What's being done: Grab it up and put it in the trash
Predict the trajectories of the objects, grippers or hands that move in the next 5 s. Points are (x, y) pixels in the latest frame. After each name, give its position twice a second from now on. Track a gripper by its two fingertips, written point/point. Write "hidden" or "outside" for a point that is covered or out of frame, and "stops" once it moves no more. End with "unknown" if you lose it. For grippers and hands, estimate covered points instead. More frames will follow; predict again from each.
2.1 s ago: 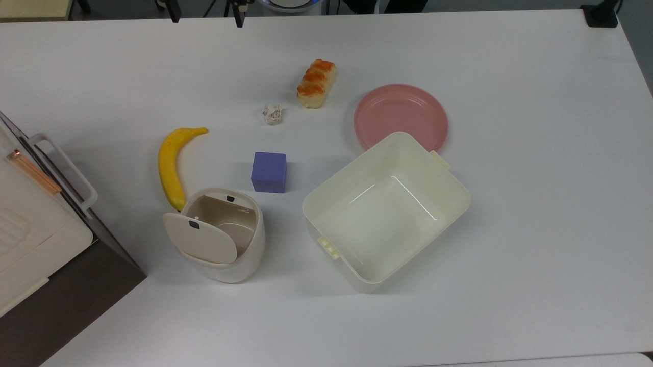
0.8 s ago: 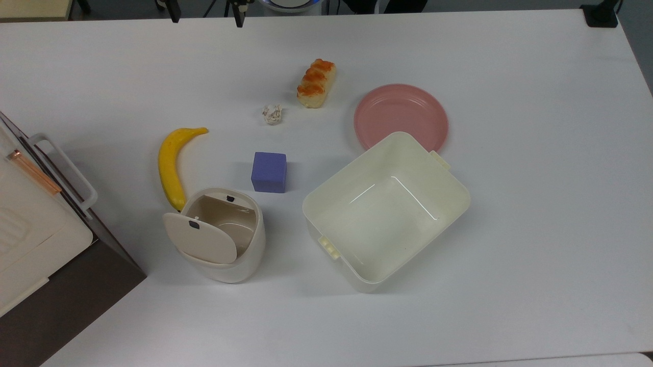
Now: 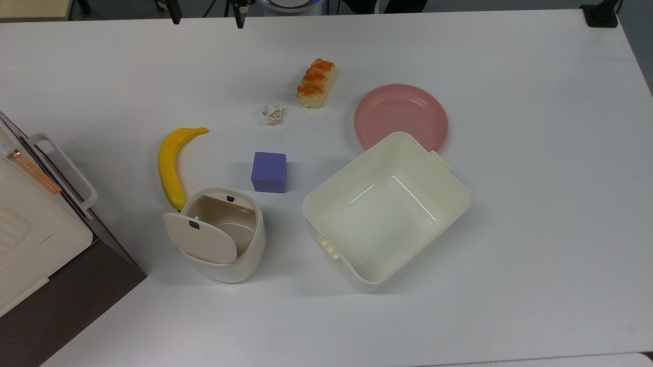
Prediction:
gripper: (181, 23)/(238, 27) (182, 25)/(239, 28) (182, 25)/(239, 27) (182, 24)/(239, 27) (189, 27)/(245, 29) (225, 50)/(276, 50) (243, 78)/(290, 78) (255, 91)/(298, 100) (254, 101)/(294, 113) (252, 103)/(291, 115) (252, 106)/(289, 116)

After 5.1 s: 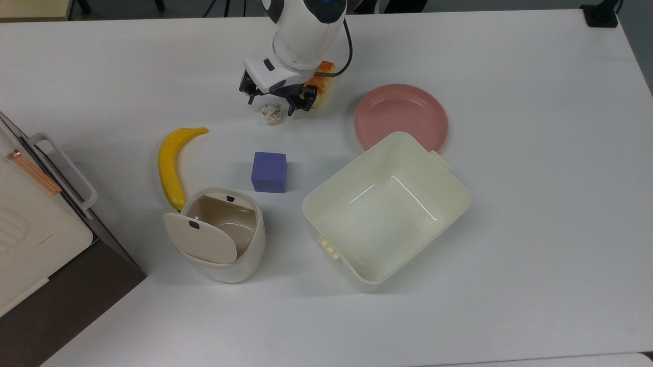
crumpled paper ball: (272, 114) (271, 114) (264, 114) (260, 117) (246, 126) (227, 156) (214, 188) (206, 197) (221, 214) (240, 230) (238, 232)
gripper: (253, 106)/(288, 116) (255, 108)/(282, 116) (265, 113)/(267, 114) (263, 117)/(265, 117) (255, 123)/(257, 123) (231, 148)/(232, 148) (215, 186)/(217, 187) (207, 190)/(209, 191) (207, 197)/(215, 205) (200, 191)/(221, 211) (202, 181)/(233, 198)

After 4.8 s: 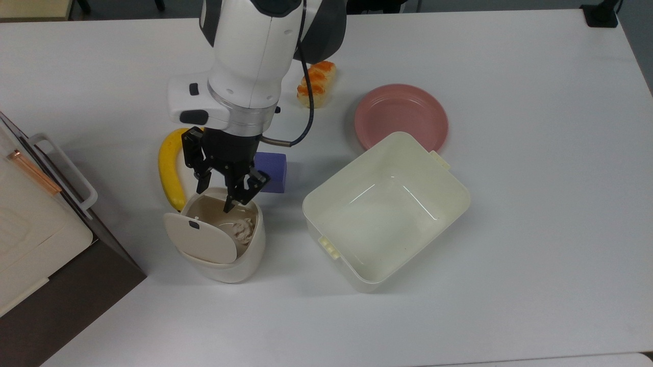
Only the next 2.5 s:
gripper: (202, 191)/(226, 209) (187, 154)/(231, 173) (161, 81)/(218, 95) (157, 50)/(215, 61) (172, 31)/(228, 40) (188, 34)/(243, 41)

